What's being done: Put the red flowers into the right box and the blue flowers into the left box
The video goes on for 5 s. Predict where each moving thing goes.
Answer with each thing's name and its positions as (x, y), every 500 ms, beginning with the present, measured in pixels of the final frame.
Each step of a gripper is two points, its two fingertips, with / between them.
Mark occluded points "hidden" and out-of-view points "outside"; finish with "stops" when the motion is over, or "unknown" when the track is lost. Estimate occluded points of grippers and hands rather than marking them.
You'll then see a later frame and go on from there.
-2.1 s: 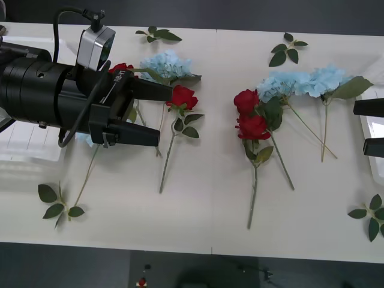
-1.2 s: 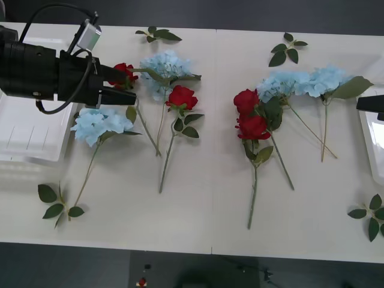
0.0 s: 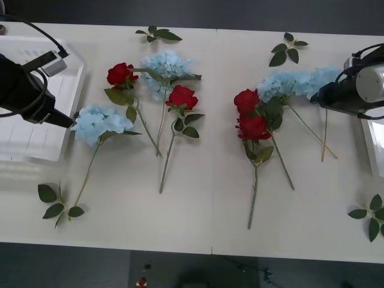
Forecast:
blue hydrangea: (100, 143) (100, 143) (101, 143) (101, 142) (103, 134) (105, 120) (108, 106) (72, 104) (27, 104) (14, 106) (14, 106)
blue hydrangea: (329, 102) (329, 102) (326, 101) (323, 91) (321, 84) (321, 80) (321, 76) (288, 69) (248, 61) (221, 59) (220, 60)
robot's left gripper: (69, 123)/(53, 101) (84, 154)/(65, 132) (103, 155)/(83, 134) (106, 167)/(85, 148) (108, 171)/(88, 155) (106, 158)/(103, 155) (114, 135)/(114, 135) (22, 62)/(22, 62) outside (41, 107)/(20, 97) (113, 147)/(110, 120)
robot's right gripper: (314, 101)/(344, 108) (306, 105)/(335, 113) (313, 108)/(321, 110) (313, 107)/(313, 107) (328, 72)/(328, 72) (338, 89)/(338, 89) (307, 98)/(307, 98) (275, 101)/(275, 101) (226, 83)/(227, 83) (207, 81)/(207, 81) (207, 81)/(207, 81)

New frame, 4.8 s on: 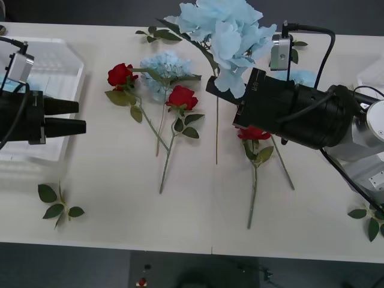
blue hydrangea: (220, 60) (220, 60) (221, 59) (221, 59) (214, 58) (175, 46) (64, 25) hidden hidden (12, 71) (12, 71)
robot's left gripper: (83, 125)/(77, 108) (167, 164)/(166, 134) (209, 174)/(206, 145) (239, 147)/(231, 129) (239, 135)/(239, 135) (200, 116)/(200, 115) (84, 91)/(83, 91) outside outside (16, 92)/outside (95, 85)/(71, 83)
robot's right gripper: (207, 81)/(207, 81) (207, 81)/(207, 81) (207, 80)/(208, 80) (207, 80)/(208, 80) (208, 80)/(208, 79) (202, 86)/(214, 71) (201, 88)/(215, 70) (238, 109)/(254, 91) (269, 106)/(288, 106) (297, 106)/(321, 100) (275, 117)/(299, 112)

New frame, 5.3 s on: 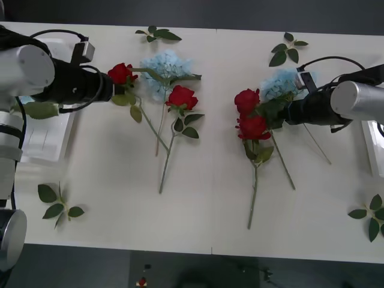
blue hydrangea: (290, 107) (289, 91) (288, 75) (269, 74) (246, 77) (229, 82) (226, 77) (225, 76) (224, 76) (224, 75) (198, 66)
robot's left gripper: (123, 90)/(96, 93) (143, 99)/(114, 105) (168, 109)/(139, 115) (162, 109)/(134, 112) (93, 102)/(79, 99) (106, 166)/(105, 145) (175, 179)/(176, 159) (221, 173)/(215, 156) (236, 154)/(228, 140) (231, 144)/(231, 143) (225, 139)/(225, 139)
robot's right gripper: (280, 114)/(295, 111) (287, 111)/(288, 111) (275, 87)/(275, 87) (273, 89)/(273, 89) (239, 90)/(239, 90) (216, 97)/(216, 97) (215, 90)/(215, 90) (215, 90)/(215, 90) (214, 92)/(214, 92) (214, 92)/(214, 91) (209, 98)/(220, 83)

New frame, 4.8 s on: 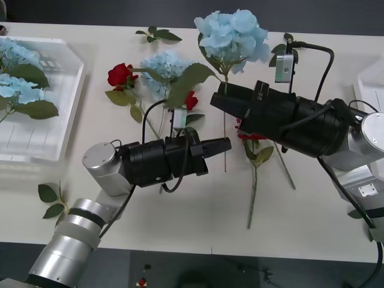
blue hydrangea: (223, 73) (160, 54) hidden hidden (4, 79) stops
red rose: (263, 127) (263, 127) (263, 127) (263, 127) (263, 127) (263, 127) (263, 127) (266, 125) (277, 118) (380, 75) hidden
red rose: (254, 160) (254, 160) (254, 160) (254, 160) (254, 160) (256, 160) (265, 159) (267, 160) (264, 162) stops
robot's left gripper: (230, 142)/(230, 142) (173, 120)/(173, 120) (45, 90)/(45, 90) outside outside (70, 88)/(47, 90) (140, 91)/(108, 98) (153, 103)/(123, 107) (154, 113)/(124, 114) (149, 119)/(134, 120) (142, 123)/(141, 123)
robot's right gripper: (212, 95)/(218, 86) (208, 100)/(220, 82) (231, 100)/(246, 84) (278, 122)/(298, 131) (273, 120)/(299, 116) (260, 121)/(286, 114) (255, 121)/(281, 114) (262, 119)/(268, 117) (272, 110)/(272, 110) (378, 78)/(378, 78) outside

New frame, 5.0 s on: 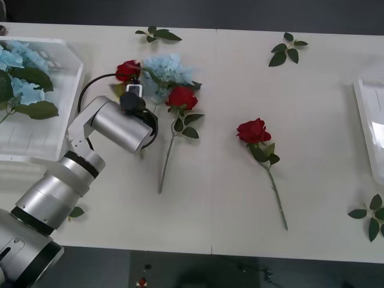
red rose: (130, 100) (110, 114) (93, 127) (93, 138) (92, 149) (92, 149) (92, 149) (94, 142) (107, 109) (119, 76) (114, 93)
red rose: (264, 162) (264, 162) (264, 162) (264, 162) (264, 162) (264, 162) (266, 162) (272, 160) hidden hidden hidden
robot's left gripper: (142, 123)/(141, 123) (127, 134)/(127, 134) (90, 157)/(90, 157) (106, 156)/(80, 155) (113, 133)/(82, 134) (100, 127)/(68, 129) (99, 130)/(75, 132) (98, 136)/(98, 136) (106, 113)/(106, 113) (119, 61)/(118, 61) (116, 86)/(116, 86)
robot's right gripper: outside outside (351, 86)/outside (304, 122)/(332, 119) (285, 152)/(310, 141) (254, 158)/(280, 148) (253, 153)/(271, 146) (264, 148)/(264, 148) (296, 121)/(297, 121) outside outside

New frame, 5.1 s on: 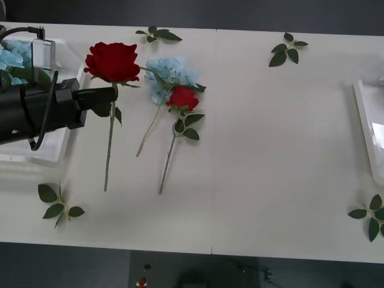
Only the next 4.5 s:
red rose: (112, 99) (166, 113) (209, 85) (234, 51) (261, 53) (264, 56) (263, 57) (259, 60) (282, 53) hidden
robot's left gripper: (114, 92)/(114, 92) (165, 114)/(165, 114) (208, 78)/(208, 77) (232, 23)/(232, 23) (265, 31)/(265, 31) (266, 33)/(266, 33) (266, 33)/(266, 33) (268, 37)/(263, 35) (166, 90)/(165, 79) (111, 93)/(100, 89)
robot's right gripper: outside (383, 71)/outside (354, 120)/(357, 104) (332, 159)/(323, 123) (280, 168)/(274, 135) (250, 160)/(249, 127) (233, 150)/(235, 131) (233, 140)/(233, 139) (242, 129)/(242, 129) (367, 106)/(367, 106)

